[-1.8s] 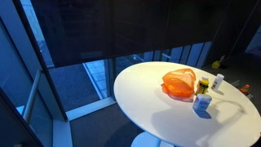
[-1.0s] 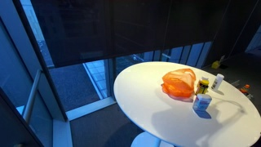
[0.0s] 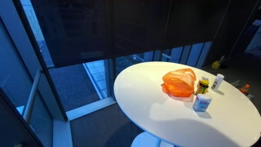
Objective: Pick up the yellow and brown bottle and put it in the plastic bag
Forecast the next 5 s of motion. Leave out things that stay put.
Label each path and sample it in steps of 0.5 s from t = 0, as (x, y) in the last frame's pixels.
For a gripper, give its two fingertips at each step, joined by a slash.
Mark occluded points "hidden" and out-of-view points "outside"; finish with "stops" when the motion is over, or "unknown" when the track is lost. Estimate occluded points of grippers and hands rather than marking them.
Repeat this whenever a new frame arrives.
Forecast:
gripper: (248, 35)/(249, 35) (234, 45)/(230, 46) (228, 54)/(219, 55) (226, 55)/(216, 56) (227, 59)/(216, 60) (225, 68)/(213, 69) (223, 76)/(211, 77) (218, 80)/(207, 81) (215, 82)/(203, 83) (209, 82)/(200, 84) (206, 82)/(201, 83)

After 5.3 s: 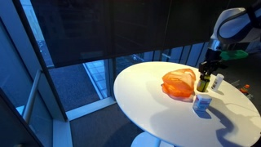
yellow and brown bottle: (203, 83) (201, 72) (196, 65) (192, 70) (192, 76) (190, 80) (187, 82) stops
gripper: (207, 78)/(202, 79) (206, 65)/(200, 66) (200, 58)/(195, 59) (196, 64)/(191, 65) (195, 70)/(190, 71) (194, 74)/(189, 75) (191, 74)/(186, 75) (195, 70)/(186, 71) (207, 62)/(196, 62) (222, 49)/(210, 51) (229, 41)/(216, 42)

